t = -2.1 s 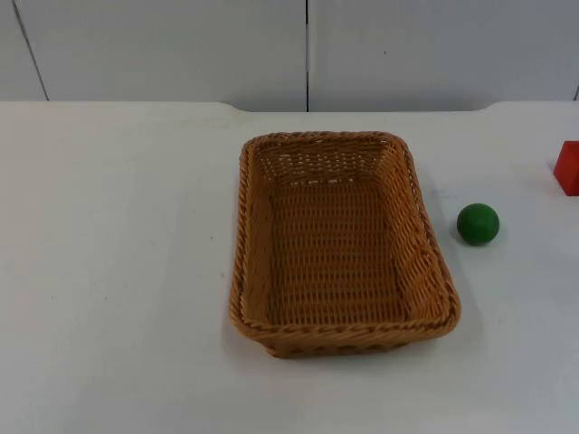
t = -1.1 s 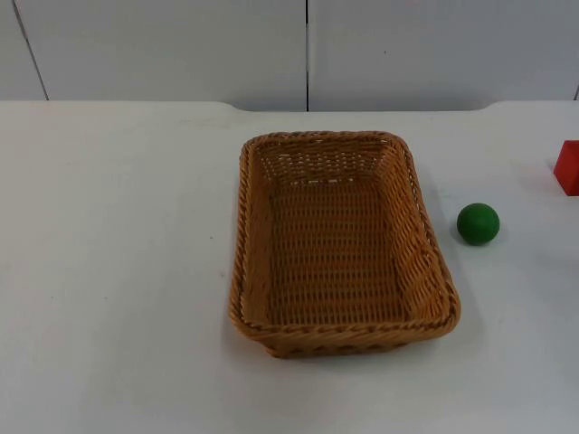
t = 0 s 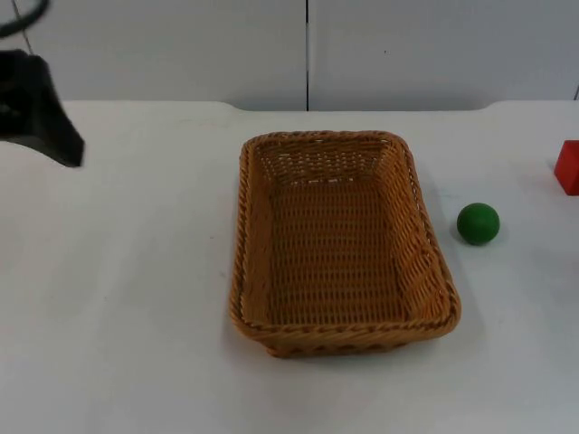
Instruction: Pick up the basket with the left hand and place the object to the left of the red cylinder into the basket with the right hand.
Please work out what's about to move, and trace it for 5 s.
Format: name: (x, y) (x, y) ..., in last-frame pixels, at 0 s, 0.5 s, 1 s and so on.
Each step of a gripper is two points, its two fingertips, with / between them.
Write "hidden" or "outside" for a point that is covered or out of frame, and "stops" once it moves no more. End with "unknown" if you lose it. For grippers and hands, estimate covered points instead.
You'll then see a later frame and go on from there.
brown wicker basket: (341, 244) (341, 244) (342, 244) (340, 248) (267, 218) (200, 215) (158, 250) (151, 254) stops
green ball: (478, 223) (478, 223) (478, 223) (478, 223) (478, 223) (478, 223) (478, 223) (478, 223) (478, 223) (479, 223) (510, 164)
robot's left gripper: outside/(53, 153) (158, 189)/(235, 182) (226, 236)/(296, 229) (266, 252)/(274, 251) (202, 191)/(211, 189) (98, 224)/(108, 221) (70, 260)/(79, 257) (73, 257)/(83, 254) stops
robot's right gripper: outside outside outside outside outside outside outside outside (482, 203)/(549, 176) (443, 245)/(498, 221) (486, 179)/(518, 166)

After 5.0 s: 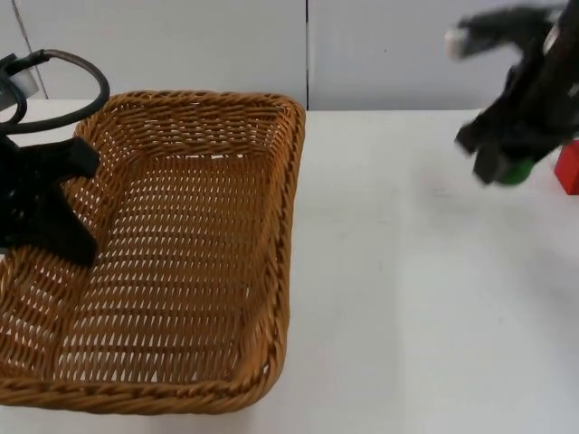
brown wicker basket: (151, 252) (151, 251) (150, 250) (151, 252) (152, 254) (153, 253) (153, 254) (152, 249) (203, 255) (267, 265) (293, 269)
green ball: (510, 164) hidden hidden (410, 66) (258, 153) (240, 212) (241, 210) (239, 206) (277, 218) (325, 233) (345, 240)
robot's left gripper: (74, 256)/(83, 252) (73, 255)/(83, 251) (73, 255)/(83, 251) (73, 254)/(83, 251) (75, 256)/(84, 253) (75, 256)/(85, 252) (75, 256)/(85, 252) (75, 255)/(85, 251) (132, 263)/(141, 260) (221, 265)/(231, 262) (164, 242)/(234, 225)
robot's right gripper: (486, 179)/(518, 166) outside (577, 39)/outside (366, 54)/(401, 32) (215, 181)/(246, 154) (214, 96)/(271, 46) outside outside outside outside outside

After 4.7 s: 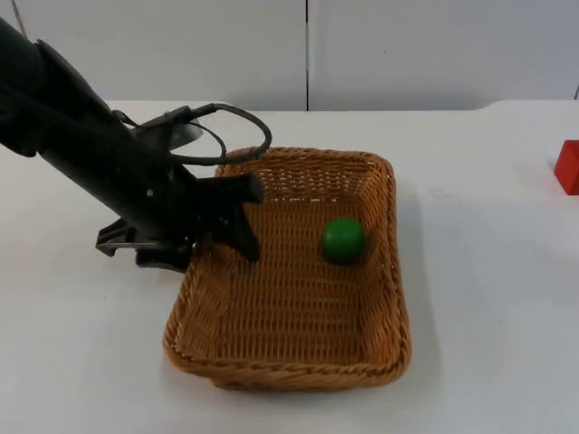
robot's left gripper: (209, 266)/(249, 253) (105, 166)/(179, 149) outside outside outside stops

